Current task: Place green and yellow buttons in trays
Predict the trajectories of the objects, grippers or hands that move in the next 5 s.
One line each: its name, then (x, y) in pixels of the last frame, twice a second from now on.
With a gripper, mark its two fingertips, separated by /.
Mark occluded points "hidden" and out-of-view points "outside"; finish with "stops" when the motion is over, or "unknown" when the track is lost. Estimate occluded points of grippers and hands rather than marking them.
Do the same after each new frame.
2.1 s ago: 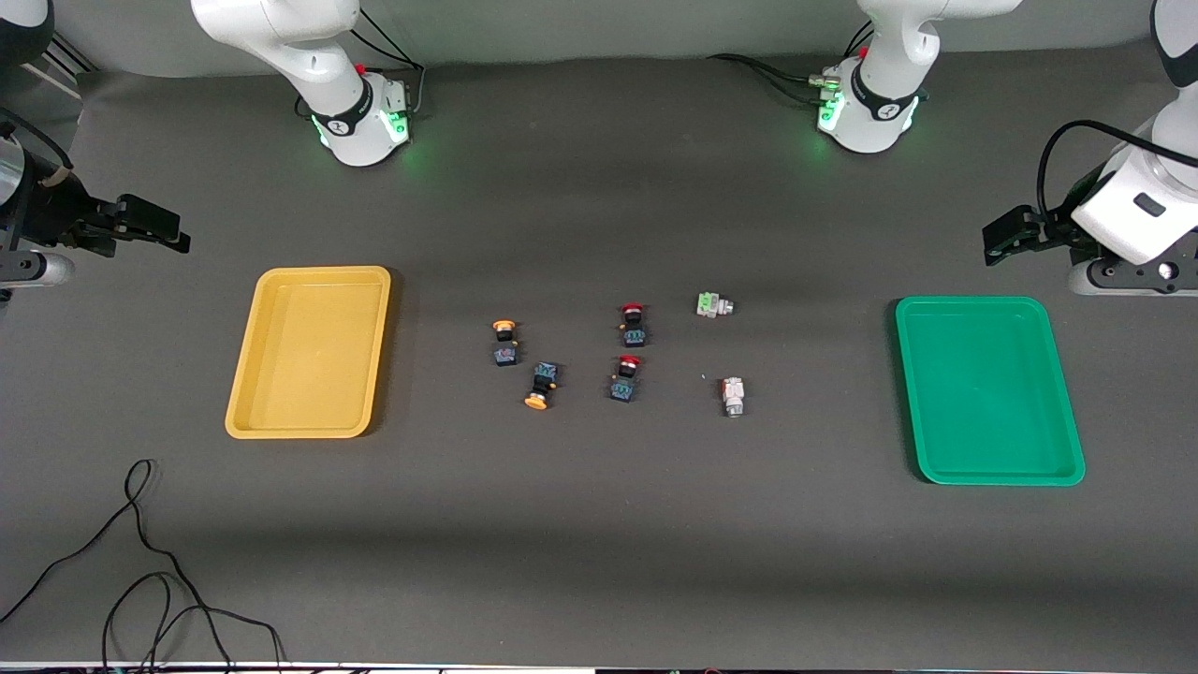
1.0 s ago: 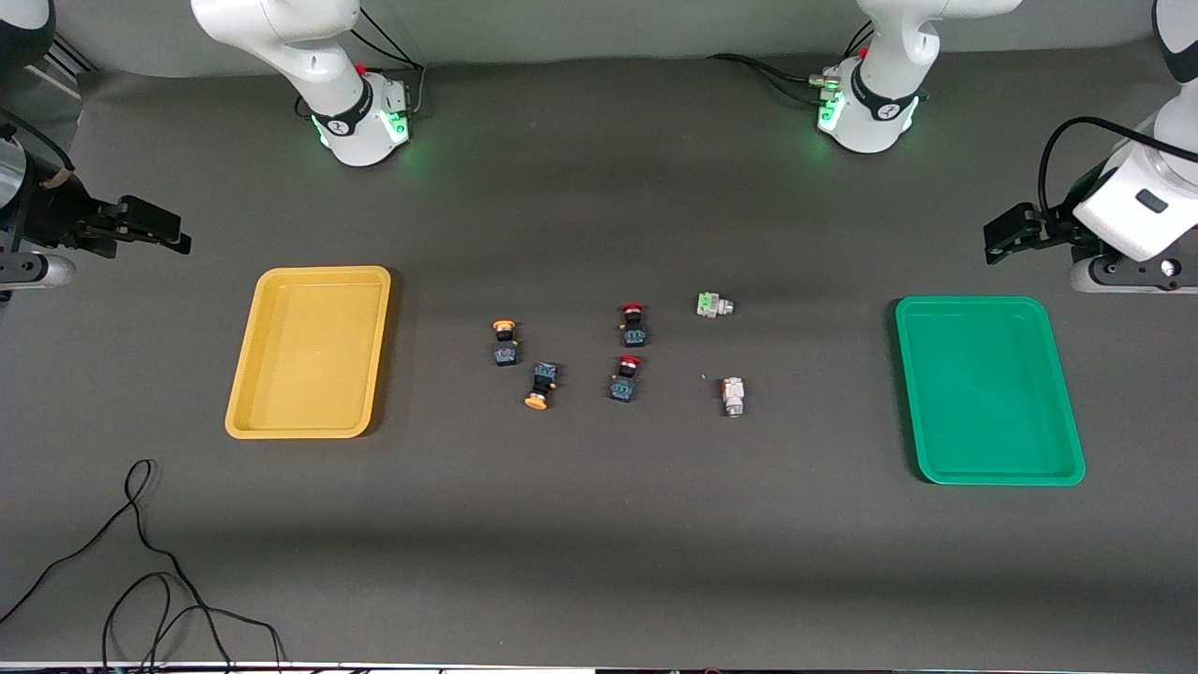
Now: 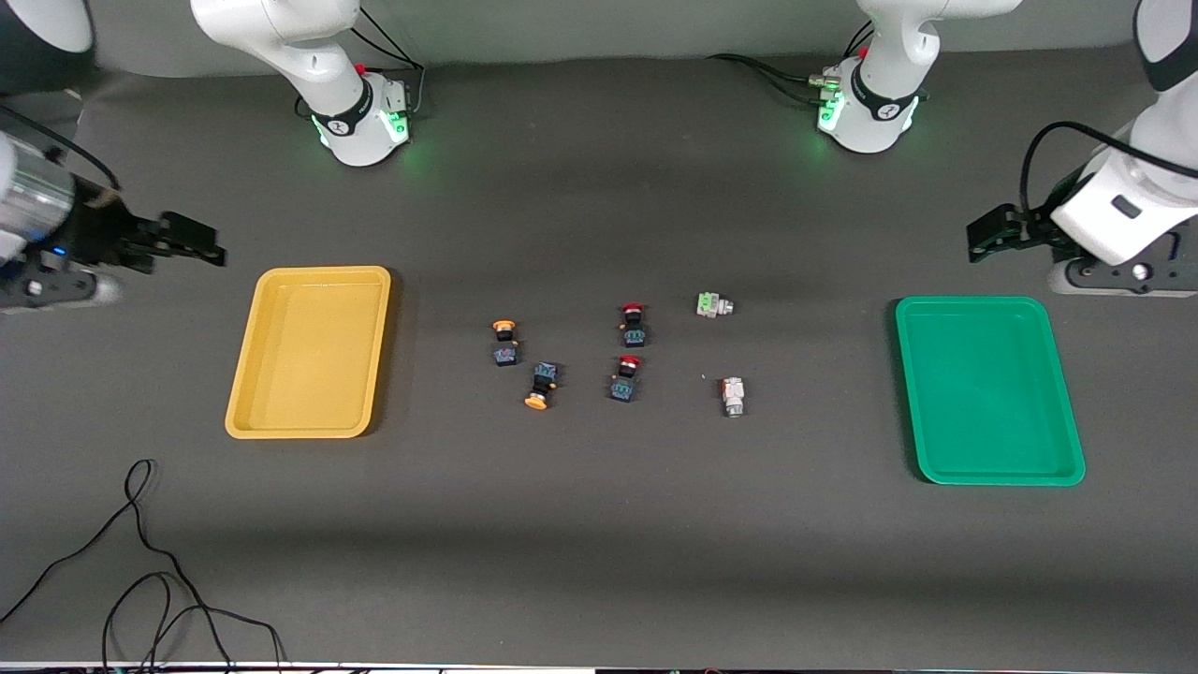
yellow-capped black button: (505, 343) (505, 343) (505, 343) (505, 343) (505, 343) (499, 341) (433, 329) (329, 330) (322, 341) (333, 348) (333, 348)
green and white button: (713, 305) (713, 305) (713, 305) (713, 305) (713, 305) (713, 305) (713, 306) (711, 307) (712, 301) (747, 273) (896, 284)
robot's left gripper: (974, 256)/(1051, 257) (868, 245)/(935, 233) (753, 229)/(801, 192) (721, 257)/(756, 218) (715, 296)/(744, 260) (707, 317)/(733, 283) (703, 322)/(728, 289) (704, 317)/(716, 301) (704, 311)/(717, 295) (745, 268)/(764, 249) (911, 289)/(938, 279)
robot's right gripper: (156, 267)/(222, 260) (285, 302)/(345, 301) (424, 328)/(478, 331) (464, 358)/(512, 360) (475, 361)/(520, 361) (481, 358)/(503, 358) (416, 342)/(438, 341) (310, 345)/(332, 341) (312, 357)/(333, 352) (299, 358)/(344, 349) (353, 356)/(401, 351)

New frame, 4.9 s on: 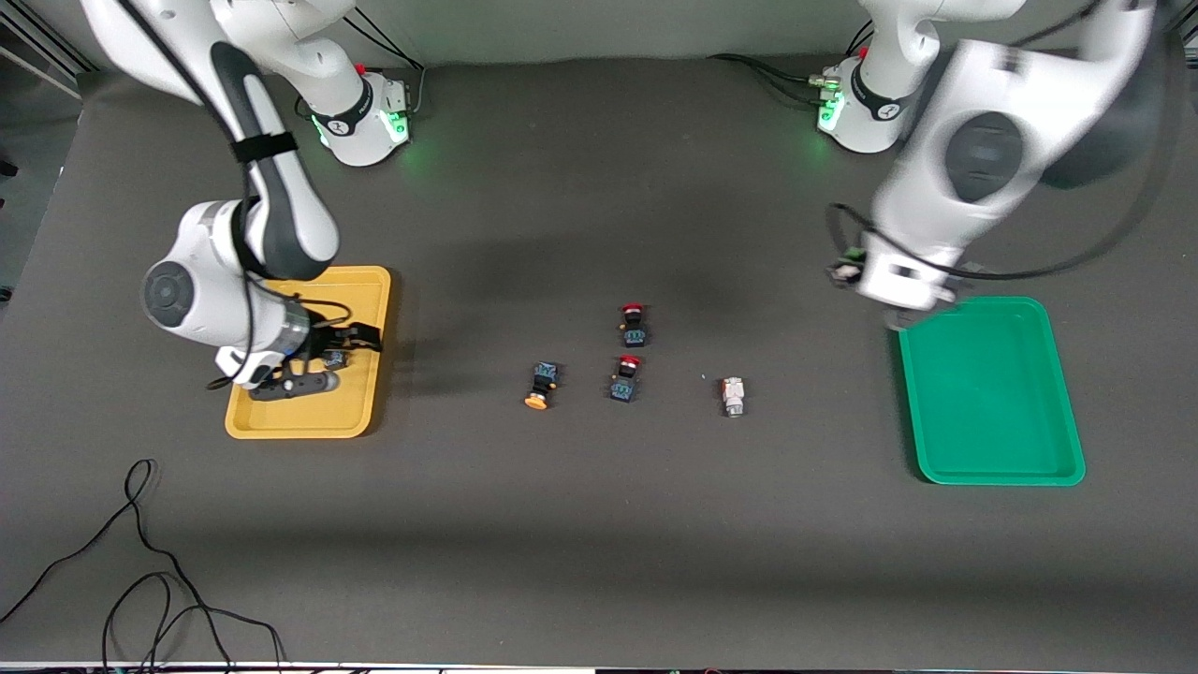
yellow-capped black button: (541, 386) (541, 386) (541, 386) (541, 386) (530, 387) (444, 366) (307, 362) (262, 358) (285, 365) (297, 368) (299, 371)
green and white button: (848, 273) (1026, 313) (988, 369) (957, 386) stops
robot's left gripper: (858, 280)/(883, 267) (1013, 313)/(1042, 312) (974, 371)/(998, 375) (947, 386)/(972, 390) (961, 390)/(1014, 398) (1010, 369)/(1077, 380) (830, 377)/(894, 377) (753, 381)/(811, 377) (719, 396)/(770, 389) (704, 388)/(752, 383) (720, 388)/(737, 387)
robot's right gripper: (333, 355)/(379, 347) (420, 356)/(470, 357) (492, 373)/(540, 379) (522, 386)/(565, 391) (535, 392)/(556, 396) (437, 367)/(461, 369) (299, 362)/(322, 358) (251, 366)/(272, 360) (284, 371)/(304, 364) (278, 373)/(311, 363) (245, 376)/(290, 359)

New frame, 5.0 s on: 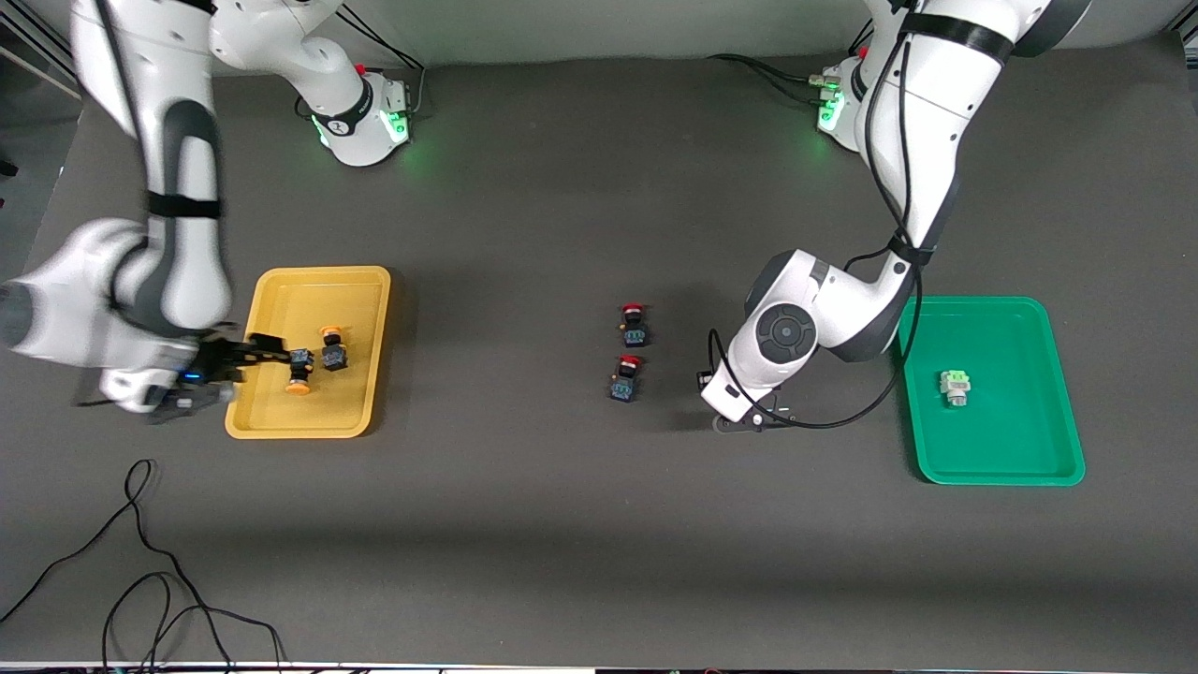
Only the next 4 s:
white-bodied button: hidden hidden (912, 335) (1041, 356) (1033, 383) (1010, 395) stops
robot's left gripper: (721, 389)/(738, 387) (740, 374)/(760, 372) (879, 323)/(902, 322) (1073, 330)/(1096, 332) (1014, 374)/(1032, 375) (1000, 389)/(1031, 390) (1050, 376)/(1110, 381) (1099, 313)/(1178, 324) (1067, 259)/(1157, 276)
robot's right gripper: (242, 375)/(287, 359) (89, 331)/(143, 308) (7, 285)/(76, 269) (80, 285)/(153, 282) (77, 284)/(151, 281) (102, 291)/(178, 285) (90, 284)/(167, 276) (86, 277)/(162, 267) (116, 245)/(189, 234)

